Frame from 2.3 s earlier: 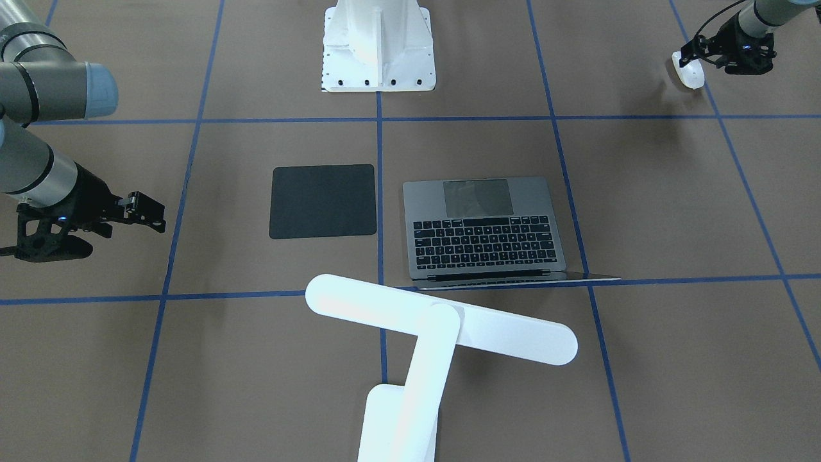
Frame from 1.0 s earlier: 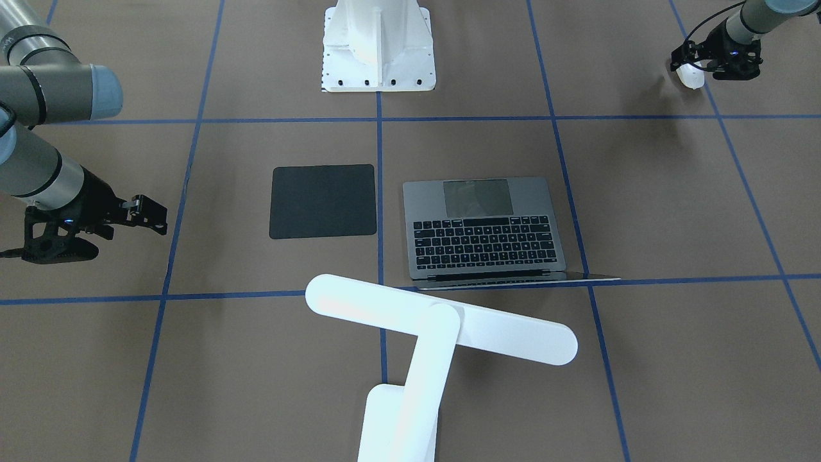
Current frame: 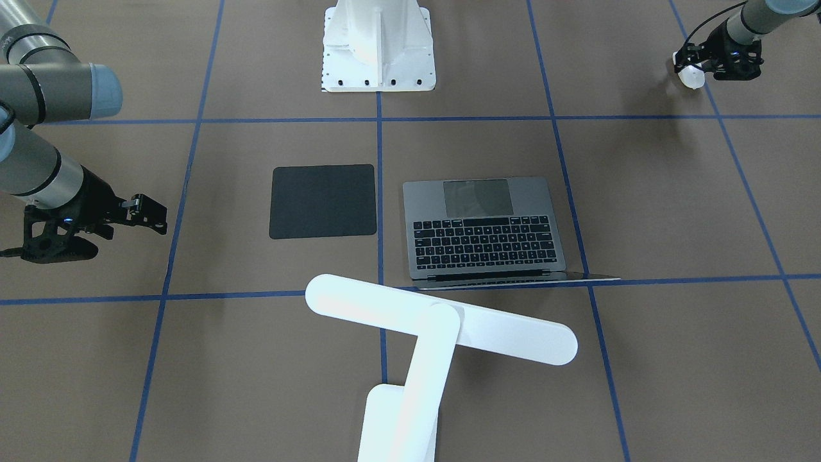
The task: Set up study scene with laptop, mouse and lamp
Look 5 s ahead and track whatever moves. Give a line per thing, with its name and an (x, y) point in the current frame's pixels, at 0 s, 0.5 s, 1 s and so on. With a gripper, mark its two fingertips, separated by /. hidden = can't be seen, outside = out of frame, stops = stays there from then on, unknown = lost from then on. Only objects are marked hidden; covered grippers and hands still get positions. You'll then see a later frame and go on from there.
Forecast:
white computer mouse: (689, 71) (680, 70) (658, 68) (608, 69) (544, 88) (470, 118) (397, 151) (339, 182) (333, 189) (330, 194) (330, 195)
robot's left gripper: (702, 70)/(676, 69) (698, 70)/(676, 69) (670, 66)/(649, 66) (623, 65)/(603, 66) (555, 86)/(533, 90) (480, 113)/(455, 119) (409, 148)/(382, 155) (354, 179)/(326, 187) (344, 189)/(315, 194) (344, 188)/(315, 192) (348, 189)/(307, 193)

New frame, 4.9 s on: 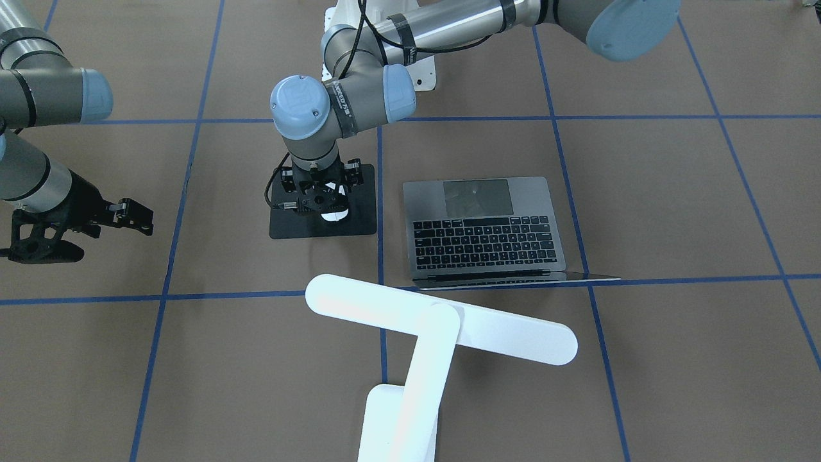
robot's left gripper: (347, 190)/(310, 194) (355, 191)/(310, 195) (434, 179)/(389, 180) (567, 167)/(522, 165) (732, 185)/(682, 182) outside outside outside stops
robot's right gripper: (149, 231)/(100, 234) (147, 233)/(97, 235) (137, 243)/(86, 245) (103, 251)/(51, 249) (47, 256)/outside outside outside outside stops

